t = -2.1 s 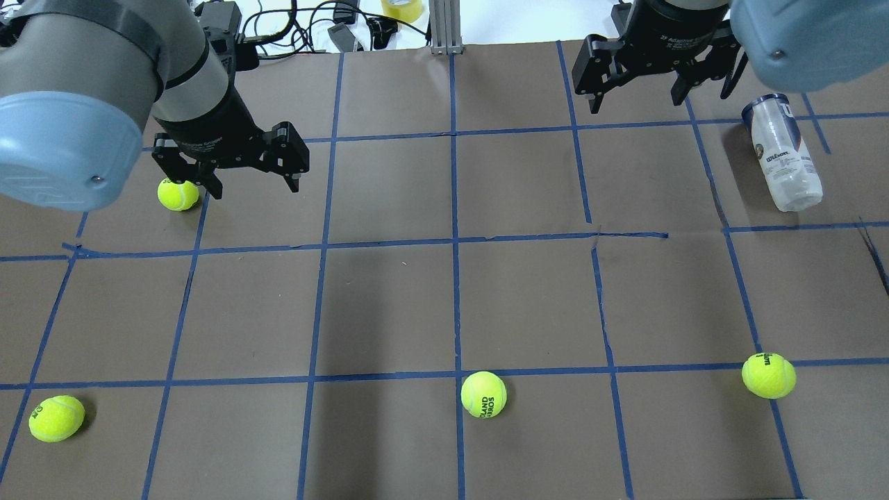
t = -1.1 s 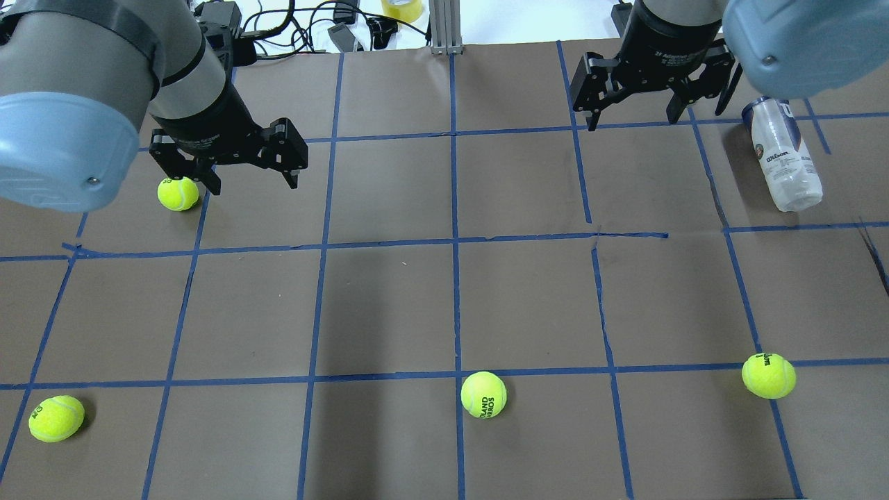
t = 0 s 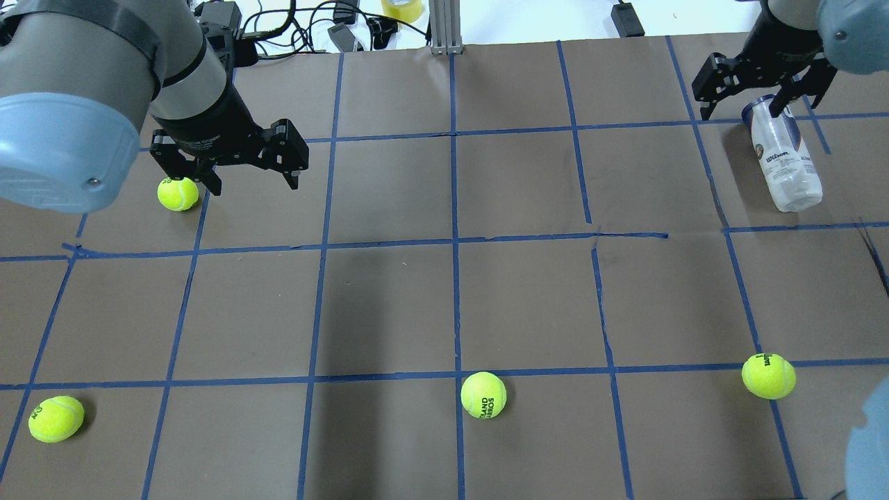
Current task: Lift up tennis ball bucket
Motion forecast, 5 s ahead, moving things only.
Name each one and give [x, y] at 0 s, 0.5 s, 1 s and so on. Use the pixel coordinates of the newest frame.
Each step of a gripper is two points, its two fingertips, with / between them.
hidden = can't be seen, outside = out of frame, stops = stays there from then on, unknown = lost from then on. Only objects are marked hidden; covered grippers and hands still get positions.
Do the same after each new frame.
white and navy tennis ball can: [782, 153] [782, 153] [782, 153] [781, 153] [778, 152] [773, 148] [767, 145] [700, 126] [580, 113] [463, 125] [412, 139]
robot's right gripper: [706, 113]/[771, 111] [760, 127]/[820, 123] [772, 146]/[825, 140] [762, 160]/[811, 154] [760, 170]/[807, 164] [763, 173]/[799, 169] [756, 168]/[787, 162] [696, 151]/[720, 135] [586, 139]/[598, 113] [476, 143]/[480, 113] [411, 167]/[410, 137]

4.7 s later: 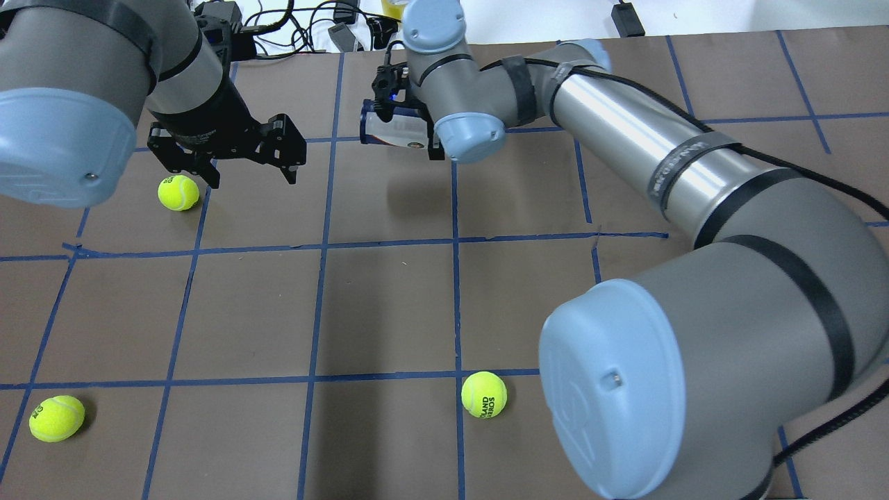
white and navy tennis ball can: [421, 129] [408, 145] [395, 160] [385, 173] [385, 177] [386, 182] [386, 194] [388, 210] [388, 220] [388, 213] [388, 210]
robot's left gripper: [221, 183]/[291, 178] [216, 178]/[286, 175] [215, 179]/[285, 176] [198, 177]/[268, 172] [168, 157]/[236, 150] [212, 152]/[267, 141] [272, 150]/[314, 132] [303, 167]/[339, 145] [314, 202]/[349, 176] [319, 217]/[354, 190] [329, 214]/[361, 186]
robot's right gripper: [441, 150]/[443, 120] [408, 175]/[405, 144] [410, 182]/[404, 143] [439, 166]/[434, 120] [555, 120]/[566, 66] [612, 95]/[671, 52] [593, 76]/[672, 67] [576, 90]/[654, 91] [576, 104]/[653, 105] [576, 111]/[652, 112] [579, 112]/[655, 112]

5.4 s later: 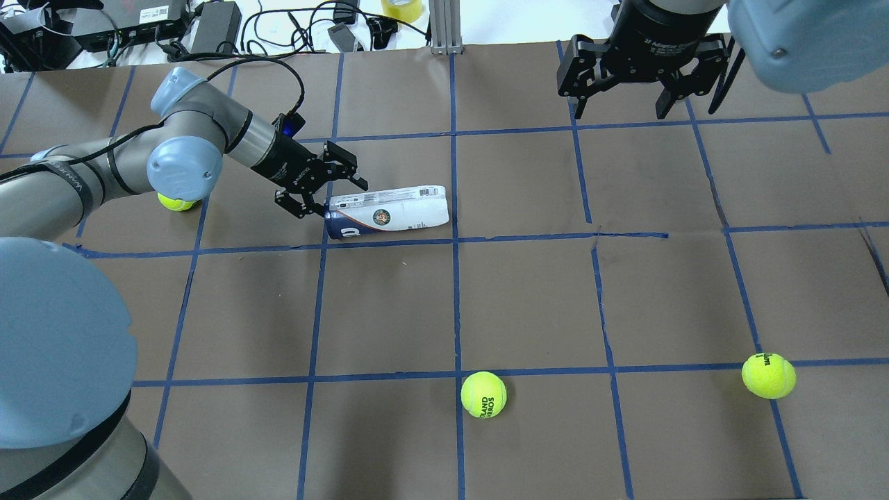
white and navy tennis ball can: [389, 212] [391, 210] [368, 190] [341, 168] [315, 146] [309, 134] [316, 120] [331, 116] [354, 130] [365, 149] [367, 158]
robot's left gripper: [334, 216]/[365, 188] [342, 215]/[365, 194] [342, 181]/[343, 181] [318, 131]/[319, 130] [310, 109]/[310, 109] [313, 99]/[313, 99] [320, 83]/[320, 83] [337, 79]/[337, 79] [363, 102]/[363, 102] [375, 119]/[375, 119] [379, 133]/[379, 133]

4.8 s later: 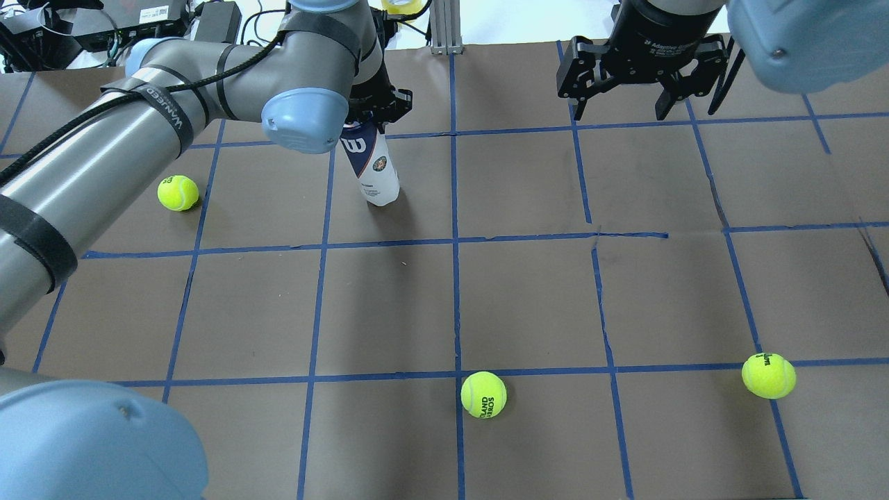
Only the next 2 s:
robot's left gripper: [378, 128]/[378, 128] [379, 136]/[380, 136] [350, 128]/[397, 127] [321, 115]/[382, 113] [277, 121]/[346, 119]

